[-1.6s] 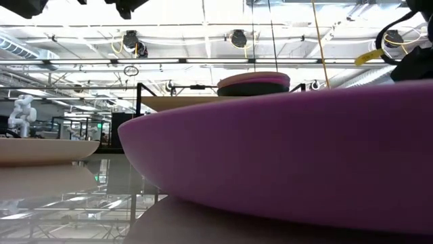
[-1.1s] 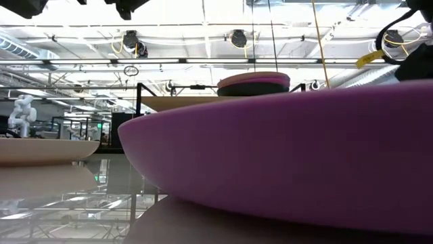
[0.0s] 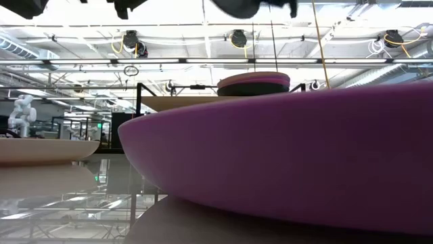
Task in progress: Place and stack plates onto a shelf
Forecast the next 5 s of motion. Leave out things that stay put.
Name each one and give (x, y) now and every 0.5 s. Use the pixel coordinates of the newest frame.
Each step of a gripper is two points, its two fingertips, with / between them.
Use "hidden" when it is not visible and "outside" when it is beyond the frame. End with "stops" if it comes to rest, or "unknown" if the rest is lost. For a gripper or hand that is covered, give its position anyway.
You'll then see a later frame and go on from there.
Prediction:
black plate: (235, 1) (202, 43) (183, 71) (184, 75) (183, 86) (183, 89) stops
beige plate: (35, 151) (35, 151) (35, 151) (35, 151) (35, 151) (35, 151) (35, 151) (35, 151) (31, 151) (32, 150) (83, 89)
robot's left gripper: outside (148, 3)/outside (149, 5)/outside (149, 5)/outside (149, 5)/outside (149, 15)/(150, 3) (152, 54)/(148, 47) (97, 108)/(99, 100) (52, 146)/(56, 154) (29, 158)/(28, 159) (71, 91)/(71, 91)
robot's right gripper: outside (210, 52)/(210, 52) (207, 81)/(207, 81) (208, 82)/(208, 83) (208, 82)/(210, 84) (209, 44)/(210, 48) outside outside/(301, 8) (303, 3)/(300, 10) (302, 18)/(299, 25) (302, 10)/(299, 18)

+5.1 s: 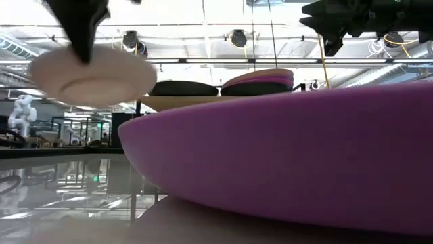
beige plate: (93, 77) (125, 77) (157, 77) (189, 77) (186, 84) stops
robot's left gripper: (86, 68)/(86, 68) (178, 37)/(178, 37) (188, 57)/(188, 57) (187, 66)/(187, 67) (176, 53)/(176, 54) outside outside outside outside outside outside
robot's right gripper: (303, 10)/(300, 18) (306, 6)/(302, 14) outside/(302, 8) outside/(302, 8) (307, 1)/(302, 9) (308, 20)/(304, 28) (305, 20)/(298, 27) (313, 73)/(306, 80) (316, 116)/(310, 121) (307, 112)/(300, 119) (317, 106)/(309, 114)

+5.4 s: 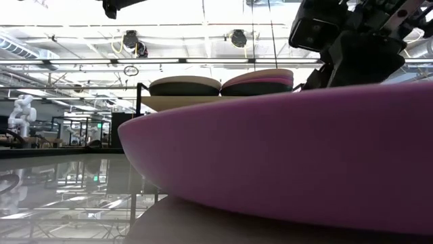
purple plate: (298, 156) (310, 121) (276, 81) (241, 41) (211, 16) (199, 48) (187, 81) stops
robot's left gripper: outside outside outside outside outside outside outside (147, 10)/outside (83, 88)/(63, 79) outside outside
robot's right gripper: (321, 112)/(313, 120) (326, 158)/(319, 163) (314, 150)/(313, 150) (253, 78)/(253, 78) (236, 26)/(236, 26) (213, 62)/(213, 62) (218, 67)/(220, 68) (224, 13)/(225, 19) outside/(276, 1) (301, 4)/(297, 12) (301, 0)/(297, 8)

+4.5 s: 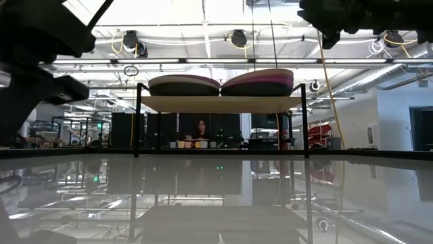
pink plate: hidden hidden (183, 44) (193, 47) (187, 69) (185, 78) stops
robot's left gripper: outside outside (150, 57)/(149, 57) (175, 49)/(175, 49) (172, 73)/(174, 70) (171, 57)/(174, 53) outside (155, 4)/outside (145, 30)/(143, 24) (138, 54)/(137, 51) (136, 56)/(136, 56)
robot's right gripper: (301, 4)/(297, 12) (301, 0)/(297, 8) (300, 0)/(297, 8) (300, 1)/(297, 9) (300, 6)/(297, 13) (299, 8)/(298, 14) (316, 28)/(315, 32) (324, 36)/(323, 40) (322, 55)/(320, 58) (322, 58)/(321, 61) (322, 58)/(321, 62)

